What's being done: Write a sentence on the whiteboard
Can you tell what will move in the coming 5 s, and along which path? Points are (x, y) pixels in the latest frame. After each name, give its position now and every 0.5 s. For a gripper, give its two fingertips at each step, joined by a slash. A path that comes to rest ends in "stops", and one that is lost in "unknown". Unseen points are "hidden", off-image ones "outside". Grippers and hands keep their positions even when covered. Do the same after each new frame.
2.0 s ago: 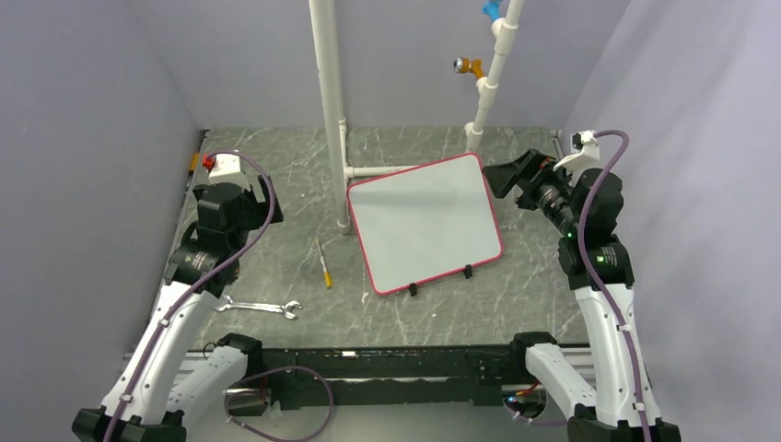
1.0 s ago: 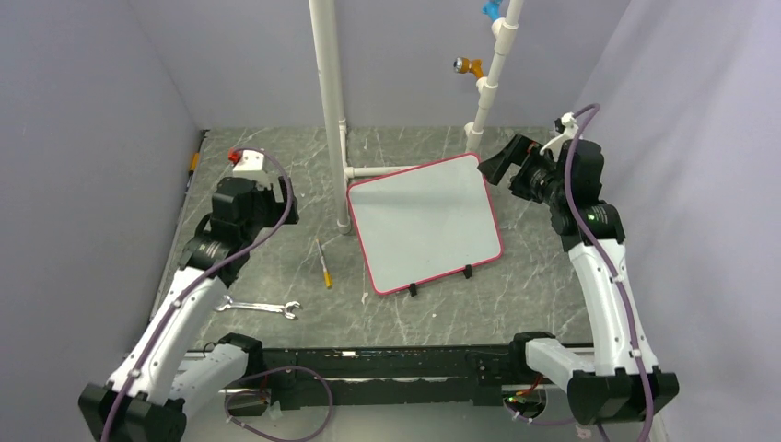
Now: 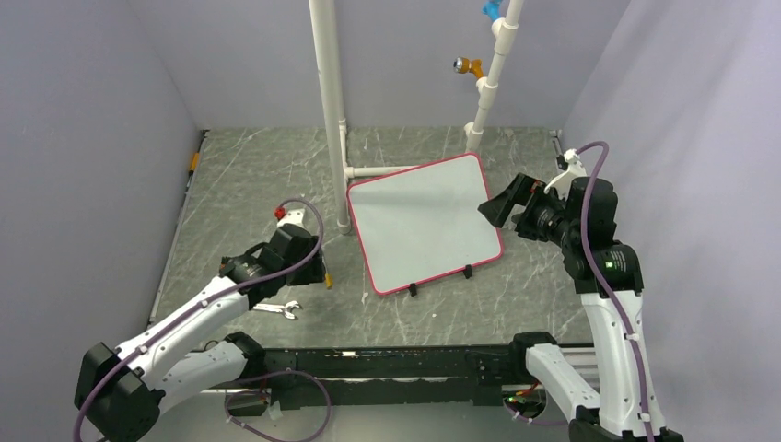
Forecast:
white marker: (323, 260) hidden hidden hidden (317, 228) (334, 238) (365, 248) (382, 254) (386, 255) (387, 256) hidden
yellow marker cap: (328, 281) hidden hidden hidden (314, 256) (323, 263) (345, 269) (359, 271) (363, 268) (364, 268) hidden
robot's left gripper: (302, 272)/(324, 270) (314, 286)/(330, 283) (321, 282)/(332, 280) (326, 278)/(326, 278) (316, 266)/(316, 266) (321, 268)/(321, 268) (345, 276)/(345, 276) (358, 274)/(358, 274) stops
robot's right gripper: (482, 206)/(513, 217) (480, 215)/(510, 225) (479, 215)/(508, 225) (475, 217)/(504, 227) (455, 223)/(476, 228) (429, 236)/(443, 236) (397, 250)/(411, 250) (378, 251)/(393, 253) (372, 256)/(382, 257) (370, 263)/(375, 263) (369, 264)/(370, 264)

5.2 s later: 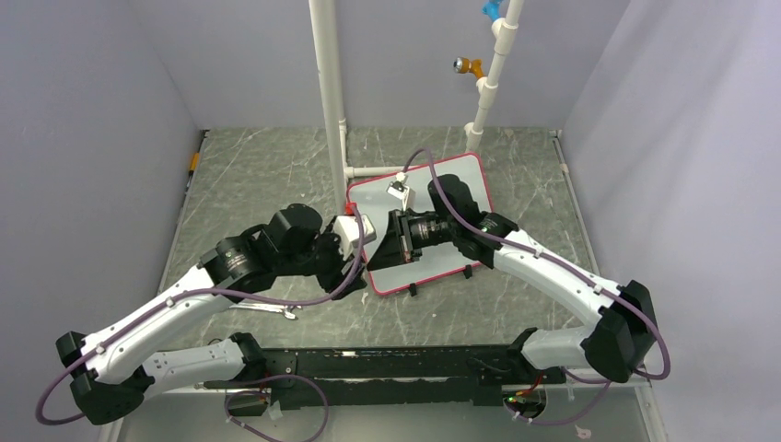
white marker: hidden (387, 254) (390, 249) (394, 249) (392, 251) (391, 253) (392, 253) (393, 254) (393, 255) (392, 254) (406, 240)
yellow marker cap: hidden (361, 266) (363, 262) (369, 260) (368, 262) (366, 264) (366, 265) (367, 267) (367, 267) (367, 266) (342, 263)
robot's left gripper: (354, 259)/(367, 284) (350, 257)/(360, 284) (364, 260)/(369, 278) (375, 265)/(375, 265) (376, 265)/(376, 266) (372, 269)/(372, 269) (373, 270)/(373, 270) (373, 271)/(374, 272) (373, 273)/(373, 274) (371, 270)/(371, 270) (348, 271)/(348, 272)
robot's right gripper: (368, 266)/(369, 266) (377, 259)/(378, 258) (382, 254)/(382, 252) (383, 255)/(383, 253) (382, 256)/(383, 250) (382, 256)/(383, 248) (381, 257)/(381, 251) (380, 260)/(381, 256) (380, 261)/(380, 259) (380, 257)/(380, 256) (405, 234)/(407, 234)

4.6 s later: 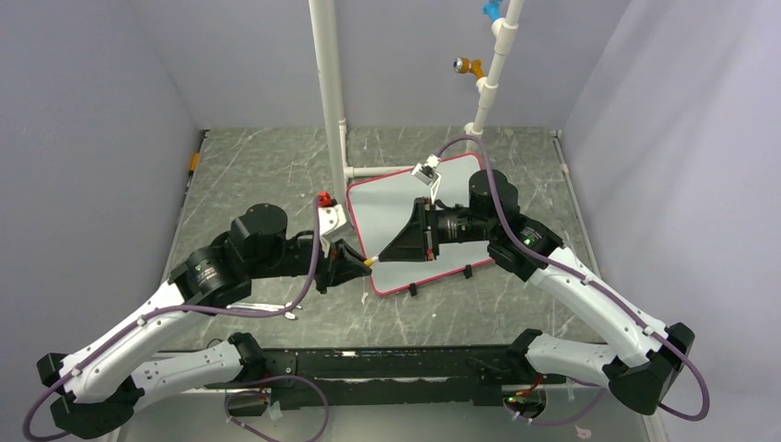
white marker: (390, 253) (411, 236) (427, 233) (441, 218) (458, 186) (453, 160) (451, 155) (480, 159) (506, 169) (502, 177) (496, 179)
yellow marker cap: (366, 264) (333, 263) hidden hidden (317, 304) stops
robot's left gripper: (370, 267)/(370, 267) (340, 266)/(341, 267) (312, 279)/(313, 279) (299, 294)/(319, 291) (297, 276)/(325, 274) (352, 219)/(378, 232) (393, 176)/(417, 192) (388, 159)/(410, 172) (398, 161)/(413, 174) (398, 178)/(413, 190) (396, 171)/(415, 184)
robot's right gripper: (381, 254)/(382, 253) (409, 235)/(411, 234) (424, 233)/(426, 233) (434, 231)/(436, 231) (458, 180)/(459, 181) (447, 155)/(449, 158) (442, 151)/(443, 154) (472, 154)/(474, 156) (505, 165)/(507, 166) (495, 172)/(497, 173) (488, 175)/(490, 177)

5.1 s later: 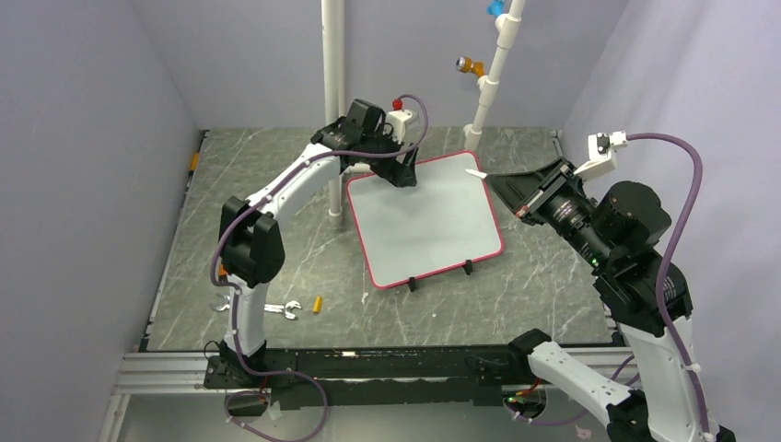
white marker: (494, 179) (495, 180) (497, 183) (498, 188) (493, 201) (488, 213) (477, 220) (460, 222) (449, 229) (439, 243) hidden
red-framed whiteboard: (426, 219) (425, 223) (426, 225) (434, 241) (437, 244) stops
robot's left gripper: (395, 169)/(415, 182) (392, 163)/(415, 176) (402, 175)/(421, 186) (407, 200)/(424, 211) (406, 199)/(428, 216) (392, 197)/(410, 210) (393, 209)/(403, 218) (394, 214)/(404, 223) (398, 219)/(401, 221) stops
robot's right gripper: (488, 175)/(490, 176) (488, 175)/(490, 176) (491, 179)/(493, 180) (495, 184)/(497, 185) (486, 198)/(489, 198) (483, 211)/(485, 211) (469, 218)/(472, 218) (451, 219)/(454, 219) (447, 222)/(449, 222) (431, 241)/(434, 240) (394, 253)/(397, 251)

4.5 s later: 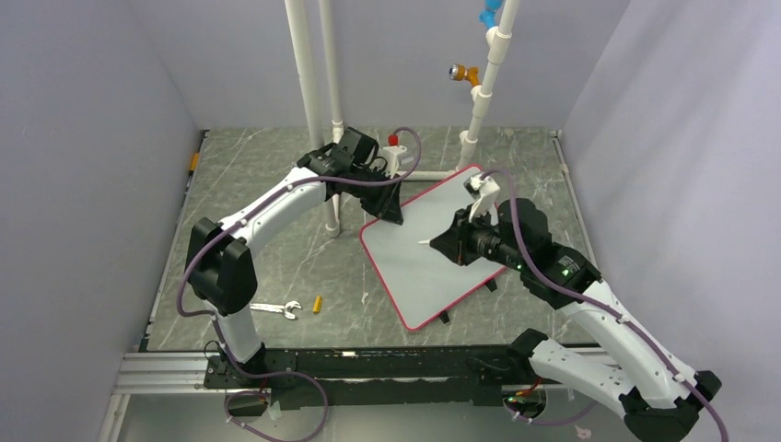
robot's right gripper: (433, 240)/(435, 239) (395, 253)/(398, 251) (394, 244)/(397, 242) (389, 246)/(392, 245) (386, 250)/(389, 248) (390, 254)/(393, 253) (395, 256)/(398, 254) (393, 258)/(396, 257) (386, 258)/(389, 257) (391, 248)/(394, 247) (398, 246)/(401, 244)

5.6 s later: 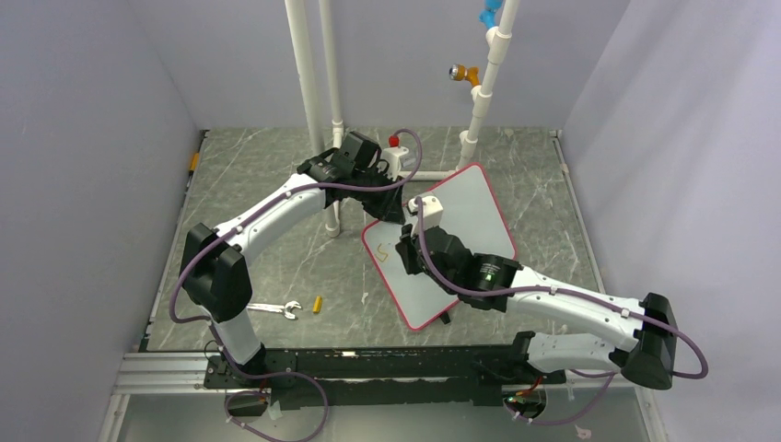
robot's right gripper: (400, 244)/(403, 242) (407, 238)/(410, 237) (402, 239)/(405, 237) (398, 231)/(401, 229) (401, 239)/(404, 238) (406, 247)/(409, 246) (408, 245)/(411, 244) (415, 240)/(418, 239) (415, 236)/(418, 235) (414, 233)/(417, 232) (420, 229)/(423, 228)

